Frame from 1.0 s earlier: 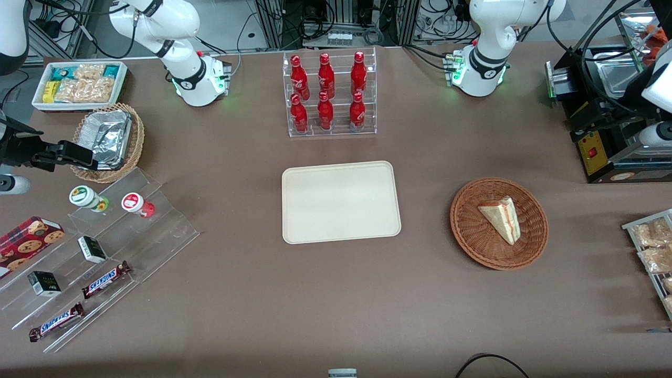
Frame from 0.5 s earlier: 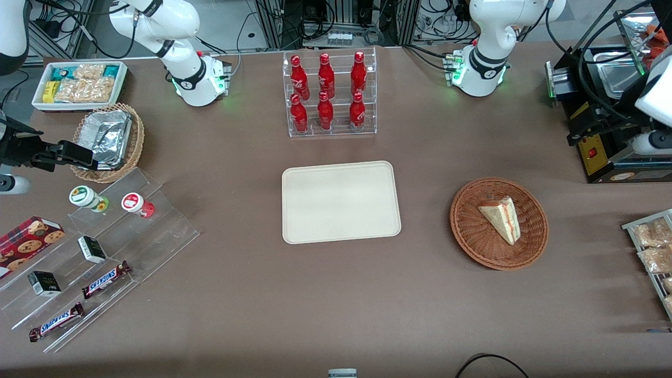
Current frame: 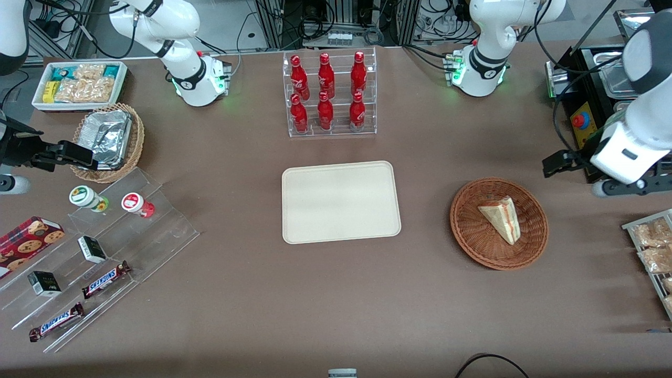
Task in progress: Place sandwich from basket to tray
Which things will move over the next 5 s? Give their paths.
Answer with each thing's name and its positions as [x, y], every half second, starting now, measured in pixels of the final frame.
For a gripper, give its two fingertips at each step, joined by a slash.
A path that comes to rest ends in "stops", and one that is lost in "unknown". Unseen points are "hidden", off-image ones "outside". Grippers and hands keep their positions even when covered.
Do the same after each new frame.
triangular sandwich: [502, 218] [502, 218] [502, 218] [502, 218] [502, 218] [502, 219] [506, 220] [497, 218] [456, 211] [395, 203] [359, 201]
gripper: [547, 174]/[587, 170] [516, 200]/[546, 187] [500, 202]/[525, 188] [501, 212]/[524, 197] [496, 213]/[519, 199] [493, 215]/[514, 202] [497, 213]/[506, 208] [505, 209]/[510, 206] [459, 194]/[464, 192] [389, 185]/[394, 185] [355, 187]/[360, 186]

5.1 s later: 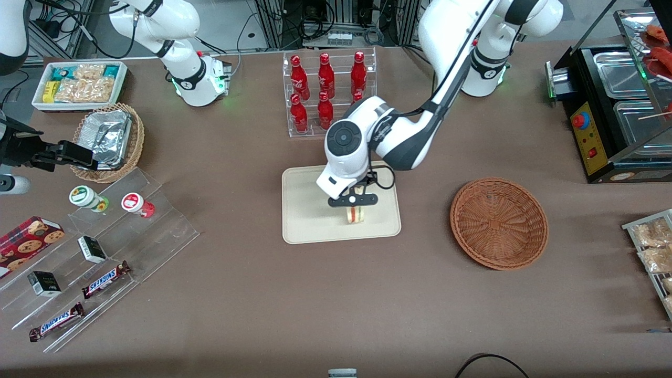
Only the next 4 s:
triangular sandwich: [355, 201] [347, 196] [339, 191] stops
gripper: [352, 187]/[357, 187] [340, 183]/[345, 182] [337, 181]/[341, 180] [327, 182]/[348, 180] [338, 183]/[370, 178] [403, 179]/[440, 174] [474, 173]/[515, 169] [535, 160]/[577, 156] [563, 158]/[605, 154]

